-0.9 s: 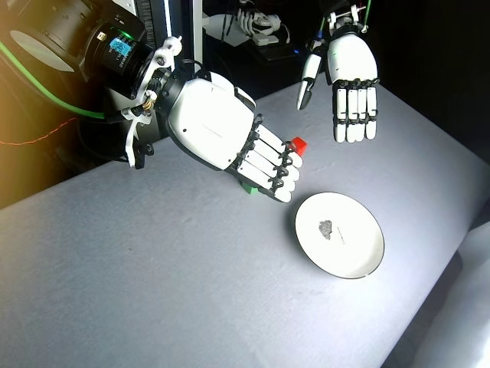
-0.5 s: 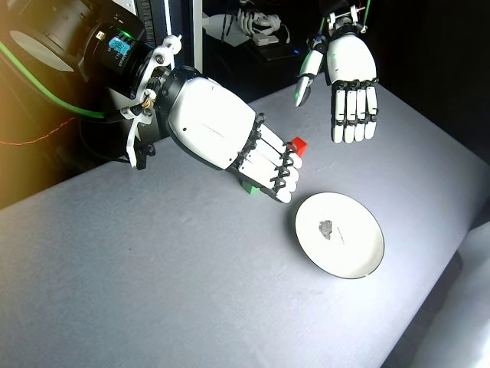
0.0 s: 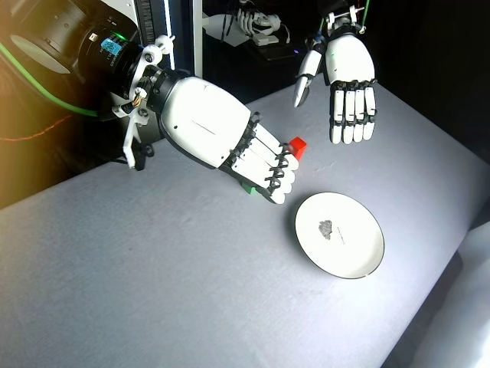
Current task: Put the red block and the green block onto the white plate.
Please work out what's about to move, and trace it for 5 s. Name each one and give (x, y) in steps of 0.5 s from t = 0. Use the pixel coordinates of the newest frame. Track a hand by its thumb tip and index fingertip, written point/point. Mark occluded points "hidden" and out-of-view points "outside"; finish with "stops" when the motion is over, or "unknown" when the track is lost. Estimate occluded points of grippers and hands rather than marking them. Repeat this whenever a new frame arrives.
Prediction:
left robot hand: (236, 141)/(296, 166) (234, 153)/(285, 187) (238, 159)/(280, 194) (249, 156)/(285, 180) (248, 163)/(280, 187) (249, 166)/(278, 190) (250, 167)/(277, 190) (249, 169)/(273, 191) (248, 171)/(269, 190) (248, 172)/(265, 188) (255, 171)/(271, 186)
right robot hand: (296, 106)/(335, 143) (285, 115)/(318, 149) (279, 124)/(307, 156) (280, 133)/(306, 162) (281, 137)/(304, 164) (282, 140)/(302, 166) (282, 144)/(302, 168) (281, 146)/(301, 169) (284, 147)/(300, 167) (288, 145)/(298, 163) (291, 145)/(300, 162)

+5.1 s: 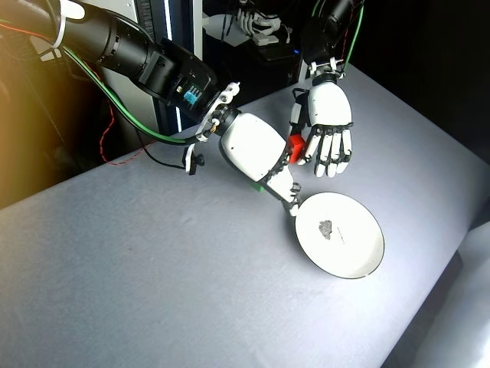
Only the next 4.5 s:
red block: (295, 149) (310, 154) (336, 172) (347, 193) (353, 199) hidden hidden hidden hidden (333, 219)
green block: (261, 178) (283, 189) (310, 207) hidden hidden hidden hidden hidden hidden (343, 241)
left robot hand: (256, 170)/(273, 186) (278, 180)/(295, 196) (307, 201)/(325, 220) (312, 219)/(331, 239) (312, 217)/(336, 240) (322, 208)/(357, 237) (333, 199)/(378, 234) (327, 176)/(376, 207) (310, 143)/(359, 164) (300, 123)/(349, 139)
right robot hand: (292, 145)/(300, 163) (308, 149)/(317, 171) (331, 165)/(345, 189) (343, 185)/(358, 207) (344, 185)/(359, 207) (324, 163)/(346, 192) (304, 141)/(334, 178) (290, 120)/(318, 157) (280, 100)/(302, 132) (274, 87)/(292, 117)

